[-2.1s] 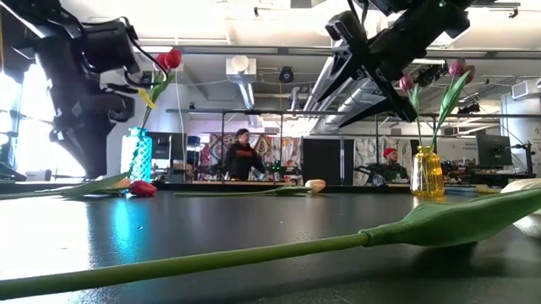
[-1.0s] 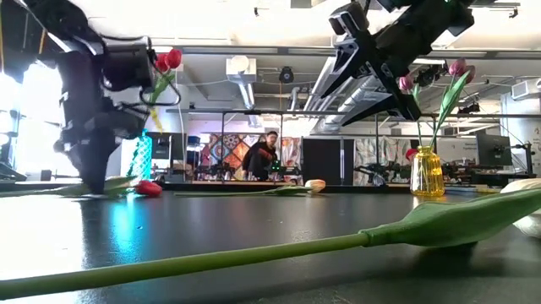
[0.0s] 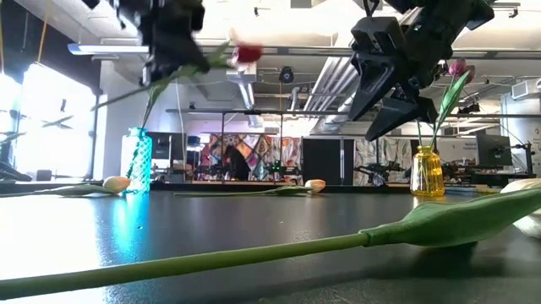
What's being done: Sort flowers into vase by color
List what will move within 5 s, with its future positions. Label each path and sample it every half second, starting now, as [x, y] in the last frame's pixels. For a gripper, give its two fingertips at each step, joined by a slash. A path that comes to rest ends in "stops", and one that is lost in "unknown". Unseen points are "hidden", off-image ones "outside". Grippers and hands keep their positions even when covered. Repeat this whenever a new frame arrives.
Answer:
red tulip: [193, 70] [199, 40] [162, 27] [141, 41] [146, 48] [146, 69] [147, 88] [148, 93] stops
left gripper: [201, 73]/[208, 68] [212, 29]/[217, 24] [162, 10]/[167, 6] [141, 18]/[147, 13] [148, 30]/[154, 24] [147, 43]/[152, 36] [145, 49]/[155, 42] [128, 71]/[142, 62] [99, 116]/[115, 110] [78, 154]/[93, 150] [64, 182]/[72, 179]
right gripper: [350, 122]/[369, 141] [346, 122]/[363, 143] [341, 125]/[358, 143] [341, 127]/[357, 144] [340, 127]/[356, 144] [340, 127]/[356, 144] [340, 126]/[357, 144] [340, 125]/[358, 144] [343, 124]/[360, 144] stops

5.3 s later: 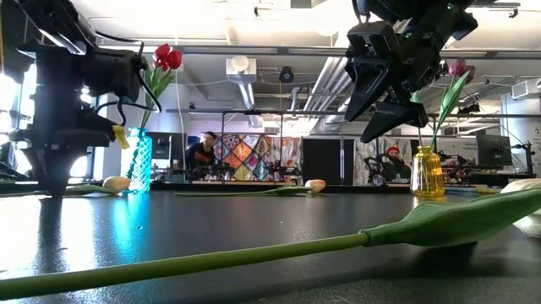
peach tulip: [86, 189] [111, 159] [135, 129] [144, 93] [88, 32] hidden hidden hidden hidden hidden hidden
left gripper: [55, 199]/[60, 196] [82, 167]/[87, 164] [108, 135]/[114, 132] [129, 110]/[135, 106] outside outside outside outside outside outside outside
right gripper: [347, 122]/[363, 143] [362, 116]/[375, 139] [377, 110]/[386, 135] [389, 105]/[396, 132] [391, 104]/[396, 129] [375, 95]/[390, 125] [355, 82]/[379, 116] [348, 76]/[375, 112] [343, 70]/[369, 106] [350, 52]/[366, 95] [367, 12]/[361, 83]

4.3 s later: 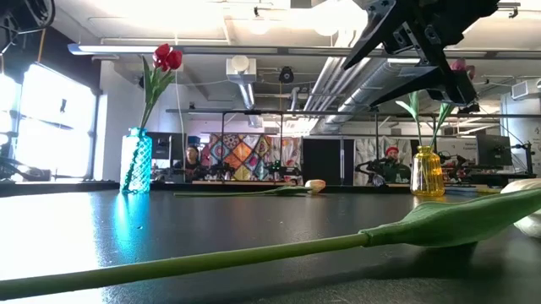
cream white tulip: [372, 236] [372, 236] [372, 236] [376, 237] [378, 214] [369, 97] [302, 33] [225, 21] [176, 21] [172, 22] hidden
right gripper: [343, 70]/[369, 106] [360, 24]/[360, 77] [376, 3]/[370, 121] [435, 129]/[458, 185] [468, 206]/[511, 213] [399, 90]/[422, 94] [319, 23]/[331, 27] [279, 8]/[289, 14] outside outside outside

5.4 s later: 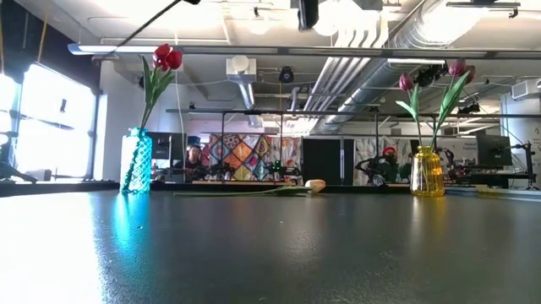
right gripper: outside outside outside outside outside outside [266, 0]/[272, 18] [270, 83]/[295, 94] [274, 151]/[288, 158] [278, 184]/[287, 189] [281, 191]/[287, 194]

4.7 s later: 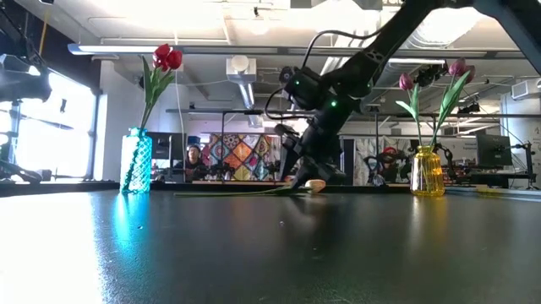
peach tulip: [270, 192] [270, 192] [252, 177] [222, 109] [193, 13] hidden hidden hidden hidden hidden [109, 11]
right gripper: [280, 187]/[288, 193] [281, 193]/[287, 194] [264, 176]/[268, 177] [233, 102]/[236, 105] [204, 7]/[207, 10] outside outside outside outside outside outside

